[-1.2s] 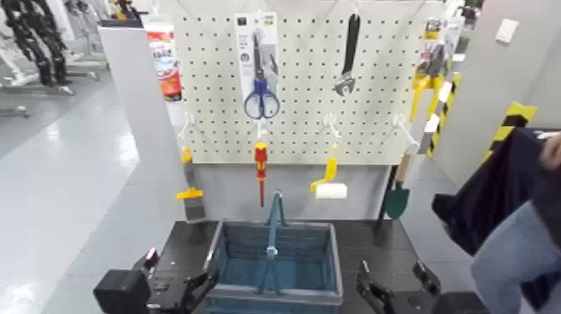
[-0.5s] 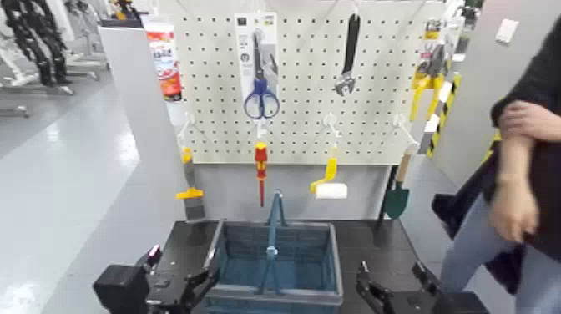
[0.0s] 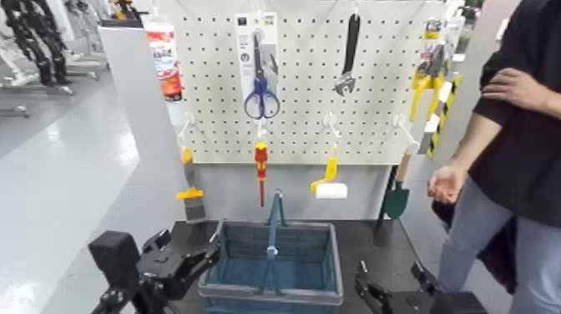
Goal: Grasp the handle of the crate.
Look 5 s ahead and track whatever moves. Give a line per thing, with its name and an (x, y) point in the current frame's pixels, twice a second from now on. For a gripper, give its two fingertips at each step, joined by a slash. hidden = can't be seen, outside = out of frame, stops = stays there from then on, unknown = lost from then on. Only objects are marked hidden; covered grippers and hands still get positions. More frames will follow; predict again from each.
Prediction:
blue-gray crate with handle: (272, 264) (272, 264) (272, 264) (272, 264) (272, 264) (272, 264) (272, 264) (281, 262) (291, 270) (300, 277) (303, 290)
robot's left gripper: (170, 235)/(217, 239) (189, 225)/(227, 224) (222, 228)/(248, 221) (247, 229)/(260, 214) (261, 227)/(266, 205) (273, 226)/(273, 200) (286, 221)/(286, 202) (293, 212)/(293, 210) (296, 215)/(296, 214) (310, 225)/(310, 224) (325, 247)/(325, 247)

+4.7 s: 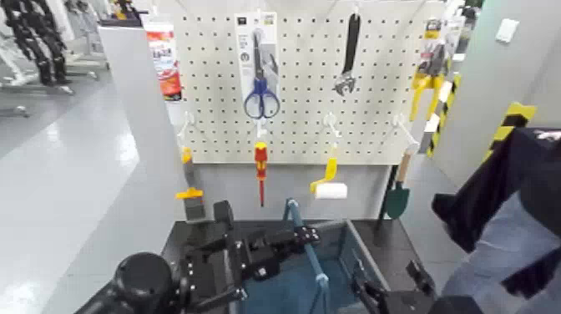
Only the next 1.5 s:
blue-gray crate with handle: (304, 280) (302, 296) (296, 298) (293, 298)
robot's left gripper: (317, 233)/(317, 232) (324, 254)/(324, 253) (319, 255)/(318, 254) (315, 257)/(315, 256)

